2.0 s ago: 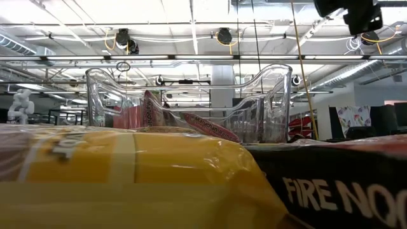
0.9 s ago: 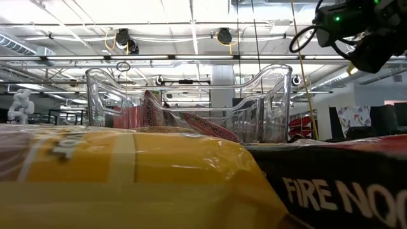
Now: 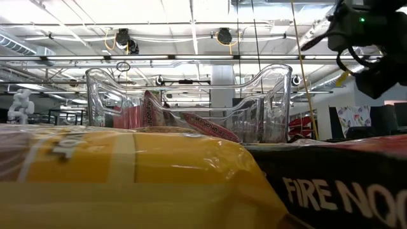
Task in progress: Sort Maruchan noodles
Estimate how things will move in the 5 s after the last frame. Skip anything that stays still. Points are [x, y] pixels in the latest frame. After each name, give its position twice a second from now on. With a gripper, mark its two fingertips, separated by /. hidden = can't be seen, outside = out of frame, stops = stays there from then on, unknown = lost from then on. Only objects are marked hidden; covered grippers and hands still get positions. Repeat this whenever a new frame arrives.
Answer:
black and red Maruchan noodle packet: hidden hidden hidden hidden hidden hidden hidden hidden [356, 119] [334, 113] [309, 93]
robot's right gripper: outside outside outside outside outside outside outside [397, 98]/[397, 98] [359, 86]/[359, 86] [329, 70]/[329, 70] [309, 53]/[309, 53]

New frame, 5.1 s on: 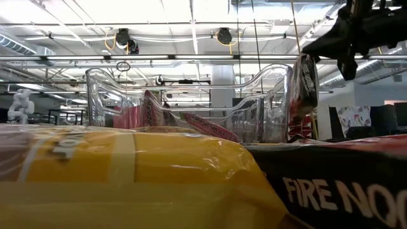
black and red Maruchan noodle packet: [304, 88] [296, 55] [278, 54] [253, 64] [228, 75] [203, 87] [194, 103] [189, 120] [187, 123] [184, 123] [182, 124]
robot's right gripper: [306, 49]/[306, 49] [299, 20]/[299, 20] [279, 20]/[279, 20] [253, 36]/[253, 36] [227, 48]/[227, 48] [203, 59]/[203, 59] [191, 82]/[191, 82] [191, 96]/[191, 96] [191, 99]/[191, 99] [190, 98]/[190, 98] [184, 93]/[185, 94]

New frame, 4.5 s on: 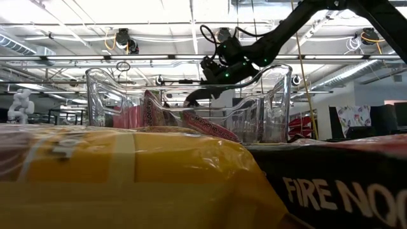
robot's right gripper: [190, 98]/[190, 98] [184, 93]/[185, 94] [190, 46]/[190, 47] [223, 5]/[224, 6] outside stops

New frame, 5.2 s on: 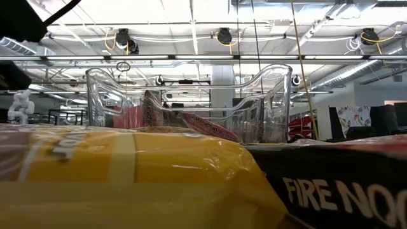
yellow Maruchan ramen packet: hidden hidden hidden hidden hidden hidden hidden hidden hidden [19, 102] [57, 46]

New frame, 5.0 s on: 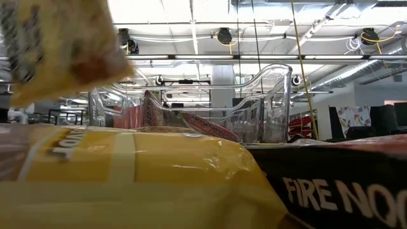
yellow Maruchan ramen packet: [61, 39] [129, 25] [187, 19] [222, 38] [225, 43] [213, 51] [208, 49] [204, 55] [197, 69] [186, 81] [169, 91]
robot's left gripper: outside outside outside outside outside [207, 9]/[207, 9] [206, 14]/[206, 14] [202, 11]/[202, 11] [202, 28]/[202, 28] [175, 42]/[175, 42] [143, 56]/[143, 56]

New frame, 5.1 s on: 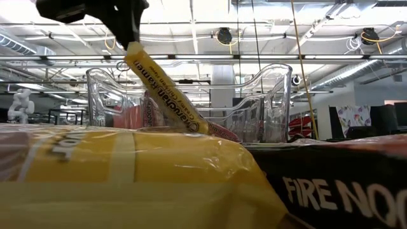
yellow Maruchan ramen packet: [166, 92] [162, 95] [183, 112] [175, 113] [159, 108] [156, 107] [155, 110] [152, 111] stops
robot's left gripper: [137, 58]/[137, 58] [138, 64]/[138, 64] [152, 88]/[152, 88] [136, 98]/[136, 98] [120, 91]/[121, 91] [116, 95]/[119, 95] [117, 97]/[124, 96] [124, 71]/[130, 68] [102, 10]/[104, 0] outside outside
robot's right gripper: outside outside outside outside outside outside outside outside outside outside outside/[241, 1]

